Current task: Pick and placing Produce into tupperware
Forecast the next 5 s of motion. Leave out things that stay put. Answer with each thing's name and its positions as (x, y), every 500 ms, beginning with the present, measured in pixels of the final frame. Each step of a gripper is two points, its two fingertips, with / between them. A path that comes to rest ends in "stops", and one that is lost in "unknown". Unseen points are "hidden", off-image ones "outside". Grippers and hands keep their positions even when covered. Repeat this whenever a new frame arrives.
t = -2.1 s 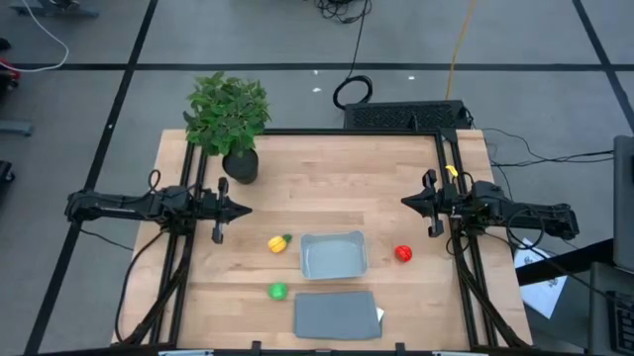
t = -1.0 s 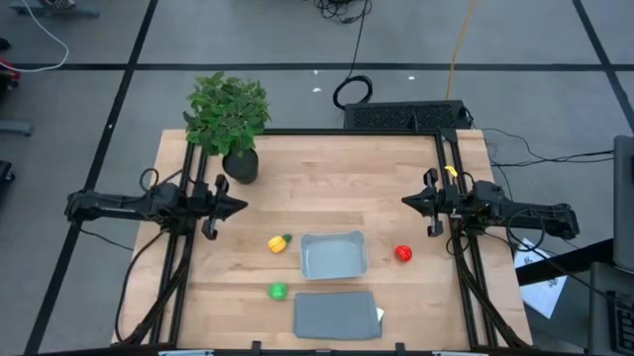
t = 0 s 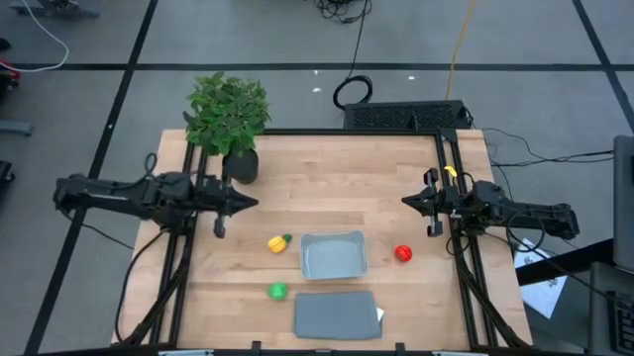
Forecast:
robot's left gripper: (259, 203)/(259, 203) (272, 207)/(272, 207) (274, 208)/(274, 208) (278, 220)/(278, 220) (281, 230)/(281, 230) (275, 226)/(278, 235) (268, 221)/(275, 240) (263, 224)/(272, 241) (269, 232)/(277, 249) (271, 235)/(279, 253) (278, 233)/(286, 252)

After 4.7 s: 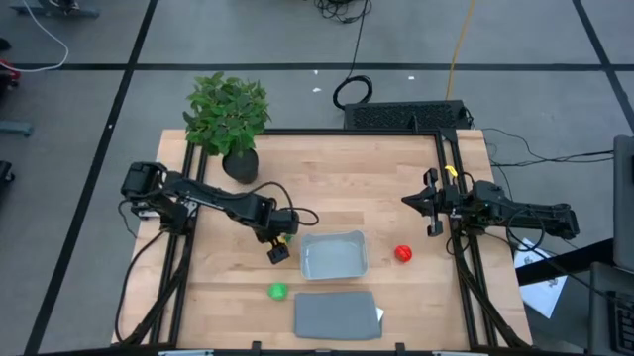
yellow toy pineapple: (279, 243) (279, 243) (279, 243) (279, 243) (279, 240) (279, 230) (282, 217) (283, 209) (307, 218) (324, 233) (335, 243)
robot's left gripper: (273, 236)/(281, 254) (278, 234)/(286, 252) (277, 237)/(285, 255) (278, 240)/(282, 252) (275, 239)/(279, 251) (277, 227)/(280, 239) (276, 212)/(279, 225) (279, 202)/(282, 215) (305, 215)/(307, 228) (336, 220)/(334, 234) (338, 238)/(328, 249)

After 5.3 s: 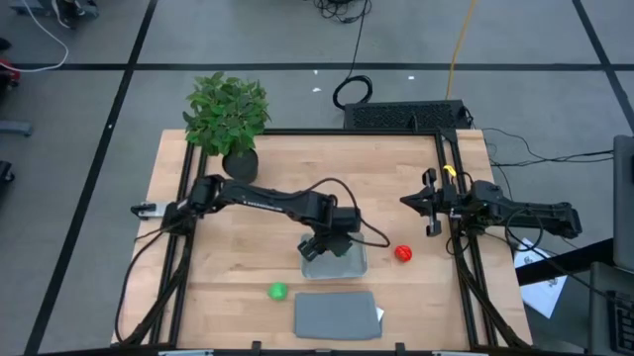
yellow toy pineapple: (335, 245) (334, 245) (334, 249) (331, 251) (328, 251) (325, 250) stops
robot's left gripper: (340, 238)/(329, 247) (334, 244)/(328, 256) (330, 243)/(330, 257) (327, 246)/(326, 259) (325, 245)/(324, 258) (324, 244)/(323, 257) (323, 244)/(322, 260) (322, 242)/(321, 258) (324, 238)/(322, 254) (317, 222)/(315, 232) (306, 204)/(306, 205)

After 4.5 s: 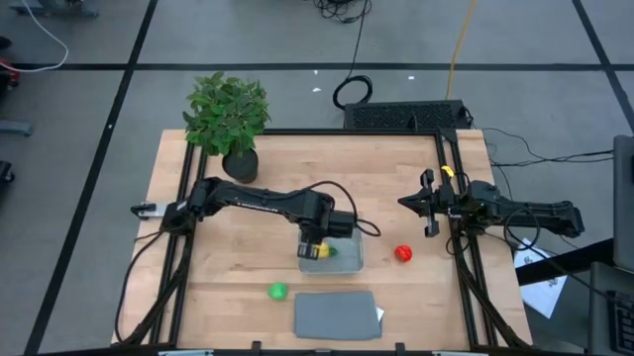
robot's left gripper: (317, 222)/(315, 232) (306, 204)/(306, 205) (285, 160)/(285, 160) (272, 178)/(272, 178) (265, 197)/(265, 197) (260, 211)/(260, 211) stops
robot's right gripper: (399, 200)/(399, 200) (399, 200)/(399, 200) (399, 200)/(399, 200) (398, 201)/(398, 201) (398, 201)/(398, 201) (399, 200)/(399, 200) (400, 199)/(400, 199) (393, 194)/(393, 194) (388, 193)/(388, 193) (389, 200)/(389, 200) (395, 208)/(395, 208)

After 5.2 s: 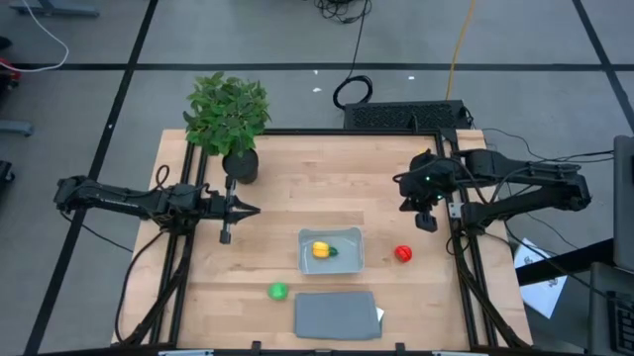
robot's right gripper: (400, 210)/(400, 210) (408, 220)/(408, 220) (411, 235)/(411, 235) (414, 242)/(414, 242) (417, 240)/(417, 240) (412, 247)/(413, 245) (412, 253)/(422, 240) (404, 265)/(416, 251) (397, 261)/(409, 250) stops

